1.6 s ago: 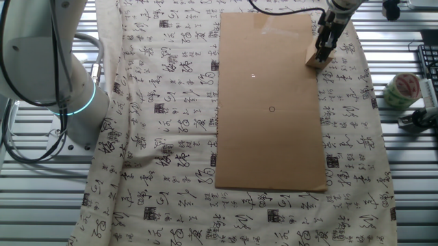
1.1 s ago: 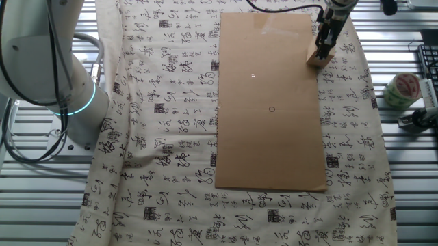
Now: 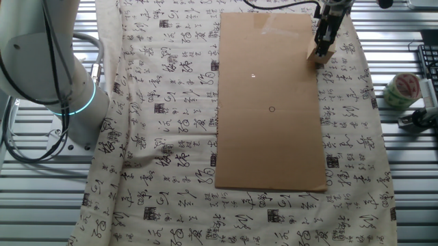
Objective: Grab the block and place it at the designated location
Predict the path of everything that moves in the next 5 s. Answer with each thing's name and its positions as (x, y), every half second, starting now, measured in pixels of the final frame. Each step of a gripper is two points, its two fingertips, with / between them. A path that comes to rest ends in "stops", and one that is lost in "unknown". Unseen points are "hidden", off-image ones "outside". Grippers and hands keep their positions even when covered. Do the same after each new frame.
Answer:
wooden triangular block: (321, 49) (320, 49) (317, 49) (313, 50) (310, 52) (306, 56) (302, 59) (300, 61) (299, 64) (298, 65) (295, 70)
gripper: (320, 43)/(318, 58) (320, 44)/(317, 59) (316, 43)/(313, 58) (312, 42)/(309, 57) (308, 46)/(306, 62) (305, 49)/(304, 65) (301, 52)/(300, 68) (298, 55)/(297, 71) (297, 57)/(297, 73) (295, 59)/(295, 76) (292, 63)/(293, 80)

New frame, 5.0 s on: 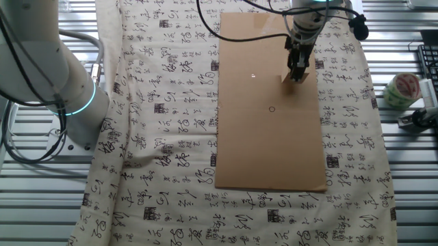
wooden triangular block: (295, 70) (293, 72) (292, 74) (289, 76) (287, 79) (285, 81) (283, 85) (281, 88) (280, 90) (278, 92) (277, 95)
gripper: (292, 63)/(293, 80) (291, 65)/(292, 82) (288, 68)/(289, 85) (286, 69)/(287, 87) (283, 72)/(285, 90) (281, 75)/(283, 92) (279, 78)/(282, 96) (280, 79)/(281, 97) (277, 82)/(277, 101) (277, 83)/(276, 102) (275, 85)/(275, 104)

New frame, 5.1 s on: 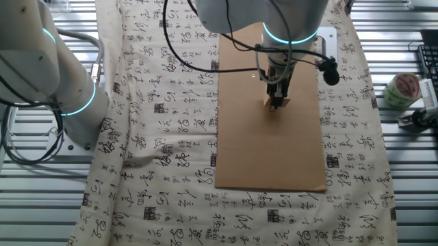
wooden triangular block: (276, 95) (275, 97) (273, 98) (272, 99) (272, 100) (272, 101) stops
gripper: (275, 86)/(274, 105) (274, 87)/(273, 106) (272, 88)/(272, 107) (271, 91)/(271, 110) (270, 92)/(271, 111) (271, 92)/(271, 111) stops

